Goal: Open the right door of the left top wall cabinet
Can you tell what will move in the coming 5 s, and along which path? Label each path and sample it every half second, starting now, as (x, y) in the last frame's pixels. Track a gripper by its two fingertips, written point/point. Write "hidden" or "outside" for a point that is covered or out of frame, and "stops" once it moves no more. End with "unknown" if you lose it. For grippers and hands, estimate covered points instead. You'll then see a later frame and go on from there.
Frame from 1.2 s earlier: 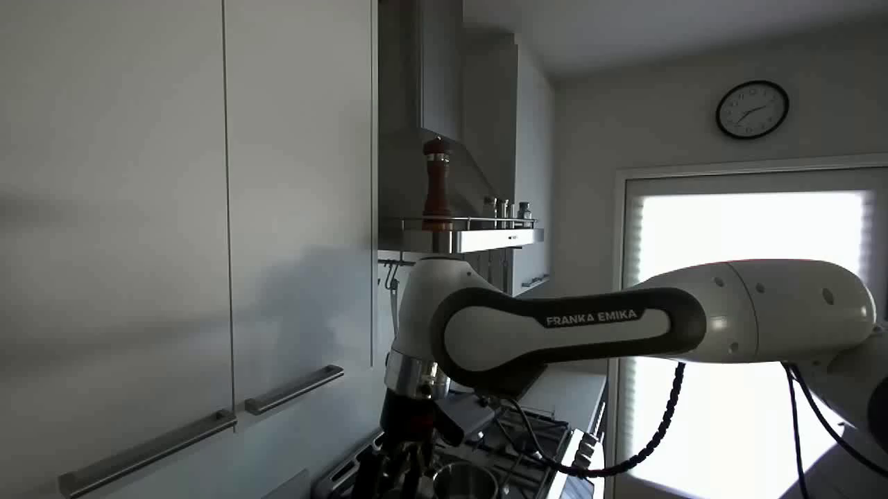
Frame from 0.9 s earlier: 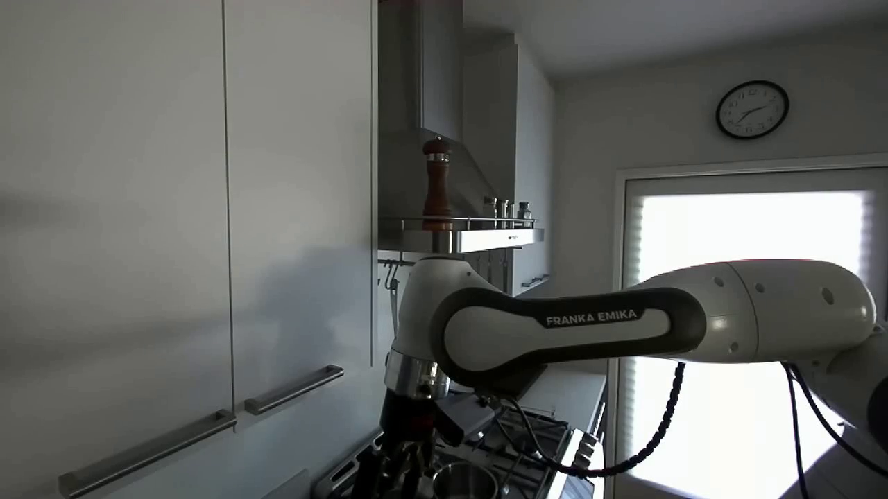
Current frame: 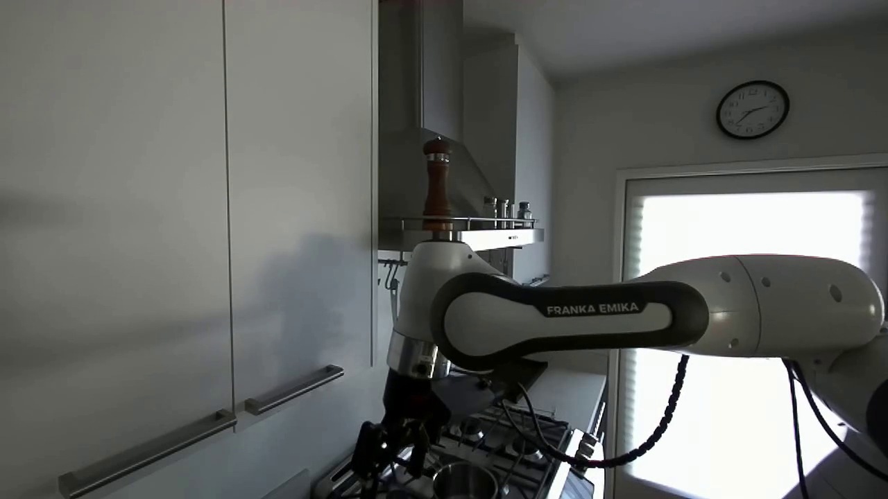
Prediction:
white cabinet door with metal handle: (300, 202) (300, 202) (300, 202) (300, 202) (300, 202) (300, 202) (301, 203) (307, 204) (314, 205) (329, 208) (354, 215)
gripper: (413, 472)/(370, 498) (402, 435)/(348, 446) (387, 427)/(331, 428) (352, 420)/(302, 400) (336, 418)/(292, 388) (328, 421)/(290, 387) (326, 425)/(289, 391) (343, 424)/(303, 393) (367, 417)/(322, 395) (385, 415)/(340, 399) (417, 409)/(373, 399)

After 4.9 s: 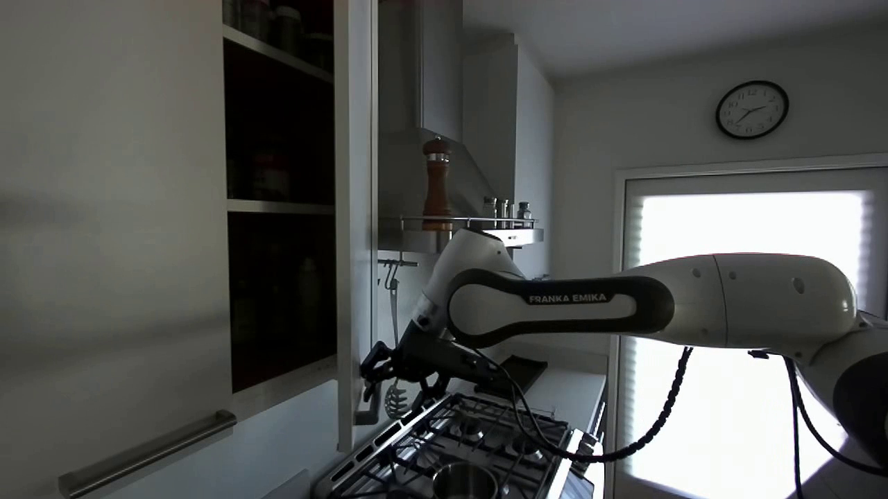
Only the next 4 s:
white cabinet door with metal handle: (352, 215) (365, 217) (381, 213) stops
gripper: (413, 410)/(368, 399) (422, 407)/(378, 397) (432, 395)/(392, 388) (435, 397)/(396, 388) (432, 386)/(396, 373) (446, 369)/(415, 356) (471, 355)/(447, 346) (489, 363)/(470, 356) (504, 367)/(491, 360)

